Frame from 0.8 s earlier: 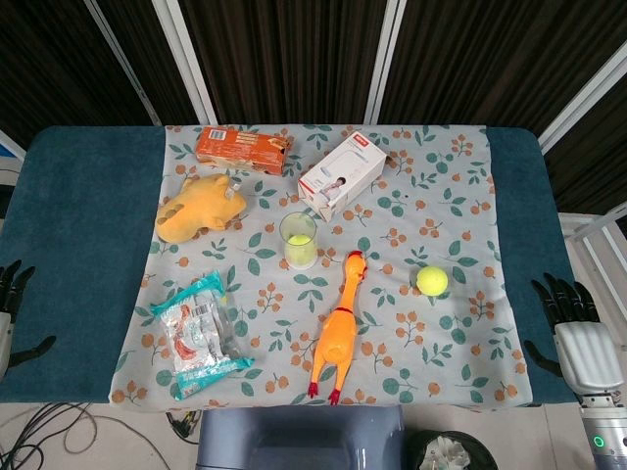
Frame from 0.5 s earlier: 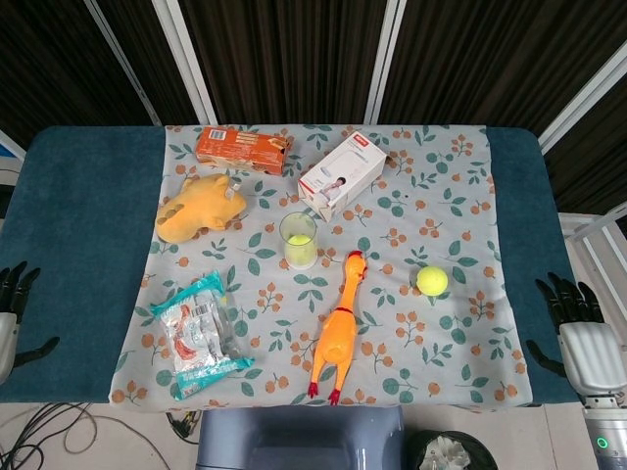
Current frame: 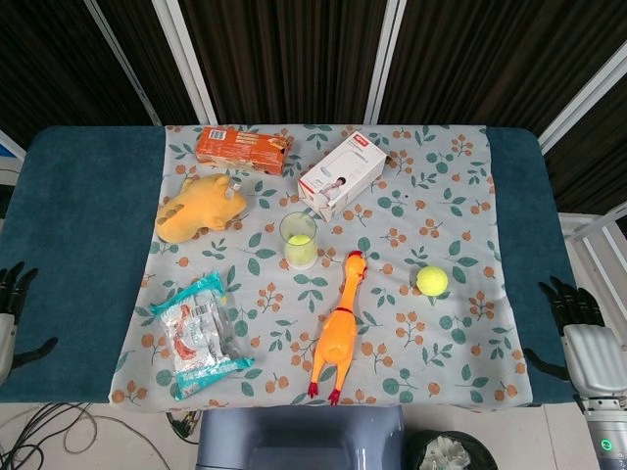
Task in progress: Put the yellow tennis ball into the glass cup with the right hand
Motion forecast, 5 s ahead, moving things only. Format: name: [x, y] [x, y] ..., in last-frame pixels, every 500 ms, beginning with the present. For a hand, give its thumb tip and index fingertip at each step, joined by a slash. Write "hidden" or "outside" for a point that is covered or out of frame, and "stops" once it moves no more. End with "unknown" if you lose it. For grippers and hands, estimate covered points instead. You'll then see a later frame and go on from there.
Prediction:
yellow tennis ball: [432, 281] [432, 281] [432, 281] [432, 281] [431, 281] [429, 281] [428, 271] [424, 238] [381, 208] [328, 208] [307, 219]
left robot hand: [56, 339]/[37, 269] [53, 338]/[31, 268] [54, 338]/[33, 268] [51, 337]/[31, 268] [51, 337]/[30, 267] [52, 337]/[30, 267] [49, 336]/[27, 266] [46, 335]/[23, 265] [45, 335]/[21, 264] [44, 334]/[19, 264] [41, 333]/[14, 263]
right robot hand: [524, 350]/[539, 283] [499, 351]/[507, 280] [461, 312]/[454, 248] [446, 307]/[436, 256] [435, 302]/[426, 262] [431, 297]/[425, 265] [429, 287]/[424, 256] [425, 255]/[420, 223] [383, 226]/[377, 192] [331, 226]/[324, 191] [311, 237]/[303, 202]

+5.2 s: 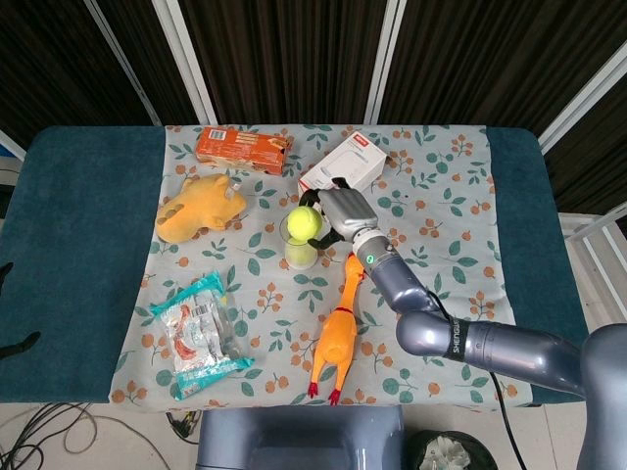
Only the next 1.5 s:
yellow tennis ball: [305, 223] [301, 235] stops
right robot hand: [309, 241]/[300, 206] [318, 226]/[307, 187] [382, 213]/[375, 162] [480, 250]/[482, 191]

